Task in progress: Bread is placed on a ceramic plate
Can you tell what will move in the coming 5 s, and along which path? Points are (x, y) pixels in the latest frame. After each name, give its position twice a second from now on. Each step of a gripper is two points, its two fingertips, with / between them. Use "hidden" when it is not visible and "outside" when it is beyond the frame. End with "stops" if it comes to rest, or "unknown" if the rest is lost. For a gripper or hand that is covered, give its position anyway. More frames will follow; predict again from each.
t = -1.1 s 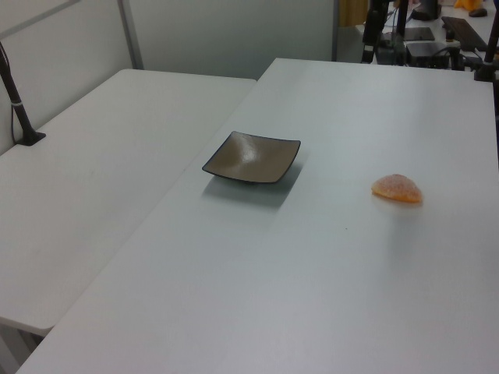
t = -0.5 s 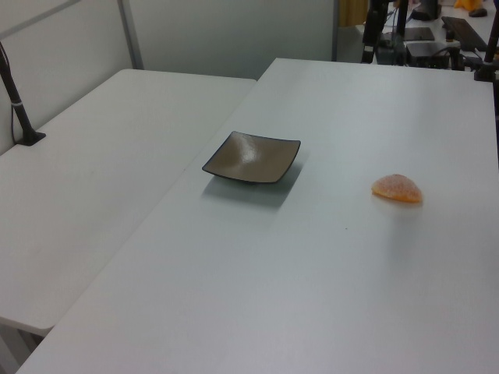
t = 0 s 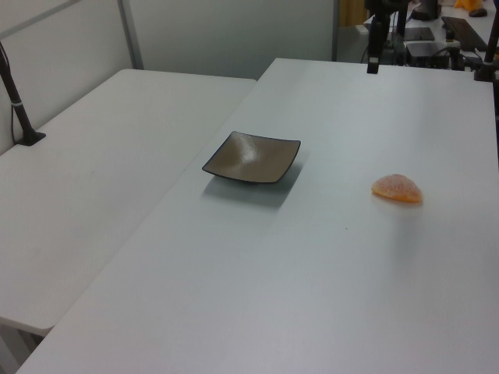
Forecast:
orange bread roll: (397, 189) (397, 189) (397, 189) (397, 189) (397, 189) (397, 189) (398, 189) (399, 188) (392, 180) (371, 152) (347, 118)
black two-finger gripper: (373, 72)/(376, 51) (410, 97)/(408, 74) (439, 143)/(432, 115) (437, 167)/(430, 139) (417, 181)/(413, 153) (404, 192)/(401, 164) (399, 200)/(397, 175) (399, 199)/(398, 181) (393, 189)/(392, 176) (372, 161)/(372, 149) (347, 128)/(349, 116)

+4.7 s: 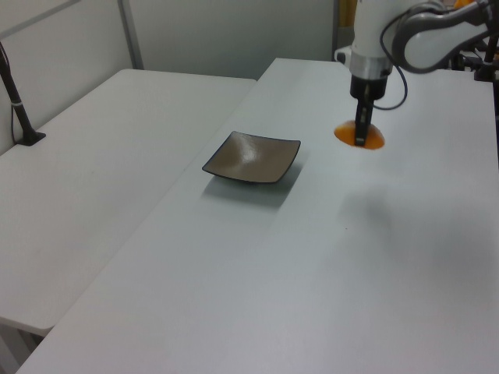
orange bread roll: (359, 135) (335, 103) (308, 88) (284, 97) (268, 119) (259, 133) (257, 142) (250, 150) (249, 154) stops
black two-finger gripper: (359, 145)/(361, 132) (335, 113)/(337, 101) (306, 96)/(310, 86) (280, 104)/(285, 93) (263, 125)/(270, 114) (254, 138)/(262, 127) (250, 148)/(258, 137) (248, 157)/(257, 139) (238, 144)/(249, 124) (258, 88)/(285, 73) (336, 60)/(369, 44)

